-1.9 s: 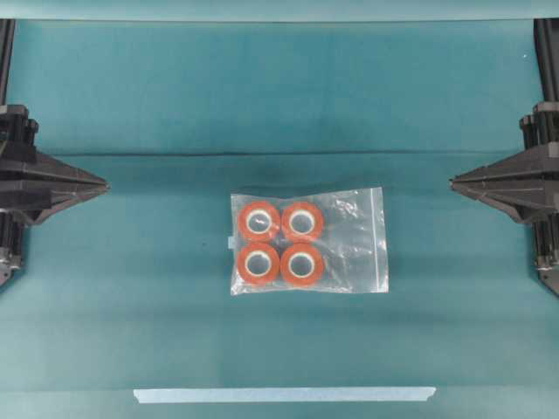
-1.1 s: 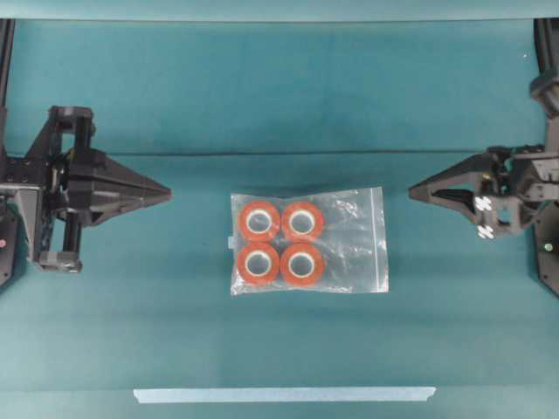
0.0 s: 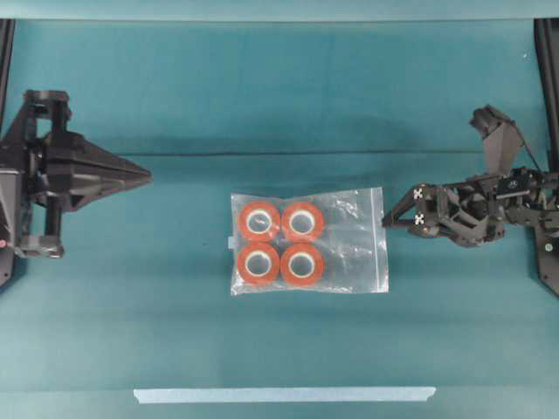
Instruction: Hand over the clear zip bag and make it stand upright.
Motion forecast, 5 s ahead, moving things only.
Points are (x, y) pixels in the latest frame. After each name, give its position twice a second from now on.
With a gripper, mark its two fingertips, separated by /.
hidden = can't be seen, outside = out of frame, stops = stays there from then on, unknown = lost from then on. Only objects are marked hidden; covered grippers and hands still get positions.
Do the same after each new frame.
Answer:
clear zip bag with orange tape rolls: (309, 242) (309, 242) (309, 242) (309, 240) (309, 239) (309, 236) (317, 229) (318, 219) (312, 219) (307, 218) (294, 243)
robot's left gripper: (151, 175)/(151, 175) (166, 176)/(166, 176) (166, 175)/(166, 175) (165, 170)/(165, 170) (165, 171)/(165, 171) (164, 175)/(164, 175) (156, 174)/(156, 174) (156, 182)/(156, 182) (149, 183)/(149, 183) stops
robot's right gripper: (380, 220)/(414, 229) (371, 234)/(405, 237) (343, 236)/(376, 238) (352, 239)/(373, 241) (366, 237)/(368, 238) (362, 221)/(365, 221) (358, 208)/(361, 206) (335, 195)/(338, 193) (314, 202)/(315, 198) (301, 211)/(302, 207) (293, 219)/(293, 215)

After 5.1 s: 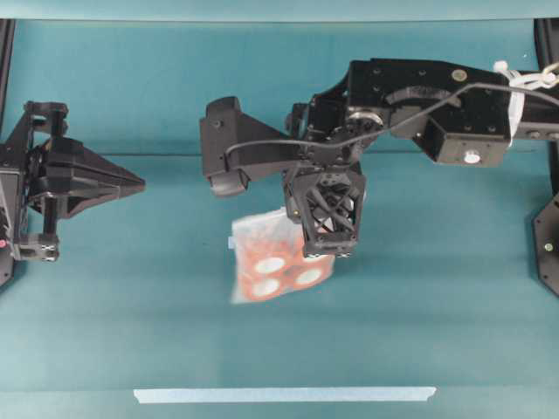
clear zip bag with orange tape rolls: (290, 251) (299, 231) (300, 227) (301, 223) (300, 223) (297, 227) stops
robot's left gripper: (146, 183)/(146, 183) (144, 186)/(144, 196) (147, 154)/(144, 216) (147, 152)/(144, 215) (147, 150)/(145, 212) (150, 165)/(151, 224) (179, 184)/(181, 239) (217, 212)/(219, 264) (247, 209)/(253, 260) (273, 209)/(280, 257) (285, 211)/(293, 257)
robot's right gripper: (295, 216)/(295, 212) (297, 218)/(296, 214) (299, 208)/(298, 203) (297, 203)/(296, 199) (295, 216)/(293, 211) (291, 214)/(290, 210) (289, 216)/(288, 212) stops

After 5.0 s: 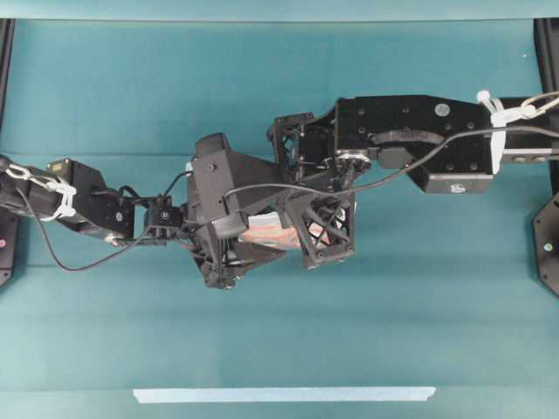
robot's left gripper: (285, 212)/(293, 257) (289, 227)/(291, 241) (291, 230)/(292, 245) (290, 232)/(291, 247) (289, 234)/(290, 249) (289, 234)/(290, 249) stops
robot's right gripper: (286, 217)/(285, 213) (287, 219)/(285, 215) (287, 220)/(286, 216) (289, 221)/(288, 216) (299, 254)/(281, 193) (298, 246)/(285, 184) (335, 232)/(327, 165) (378, 233)/(370, 165) (408, 230)/(400, 160) (414, 231)/(408, 163) (409, 234)/(403, 165)

